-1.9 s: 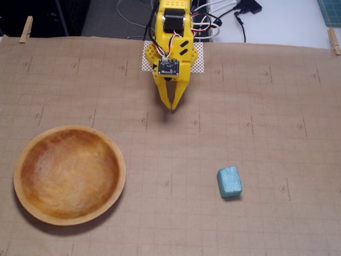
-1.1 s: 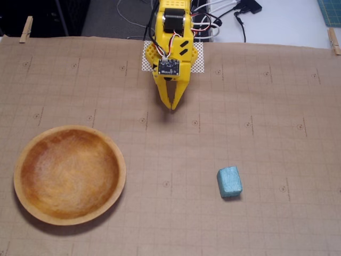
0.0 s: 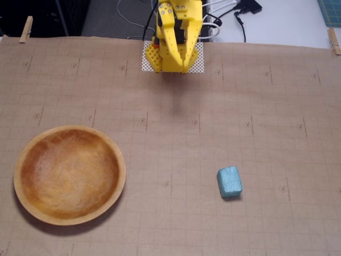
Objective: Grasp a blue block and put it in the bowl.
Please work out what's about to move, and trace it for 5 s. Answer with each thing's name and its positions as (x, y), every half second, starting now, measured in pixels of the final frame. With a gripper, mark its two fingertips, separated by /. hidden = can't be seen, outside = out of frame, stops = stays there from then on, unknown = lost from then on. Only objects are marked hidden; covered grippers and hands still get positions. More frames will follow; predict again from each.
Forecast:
gripper: (184, 68)/(183, 68) (204, 67)/(203, 67) (238, 104)/(237, 104) (240, 122)/(202, 133) (243, 134)/(196, 150) (251, 150)/(206, 166) (252, 167)/(209, 181) (250, 175)/(207, 187) (240, 182)/(197, 191) (237, 180)/(194, 189) (237, 184)/(223, 187)

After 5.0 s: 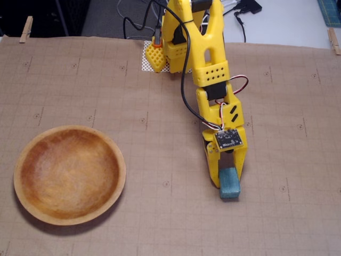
blue block: (230, 183) (230, 183) (243, 169) (199, 138) (156, 108) (122, 110) (105, 124) (95, 143) (79, 149) (65, 161) (67, 162)
gripper: (237, 184)/(223, 187) (237, 184)/(225, 187) (251, 172)/(237, 176) (236, 128)/(221, 132) (167, 114)/(152, 113) (130, 117)/(117, 113) (110, 131)/(98, 126) (106, 152)/(95, 147) (84, 156)/(74, 150) (72, 168)/(63, 161) (75, 170)/(66, 163)

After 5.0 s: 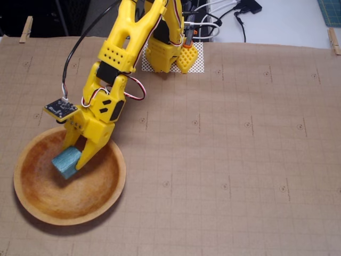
gripper: (75, 170)/(66, 163) (75, 170)/(56, 155) (65, 163)/(44, 147) (85, 141)/(59, 128) (124, 140)/(102, 134) (155, 144)/(155, 144) (174, 142)/(174, 142) (175, 124)/(175, 124) (176, 120)/(176, 120) (174, 116)/(174, 116) (174, 110)/(174, 110)

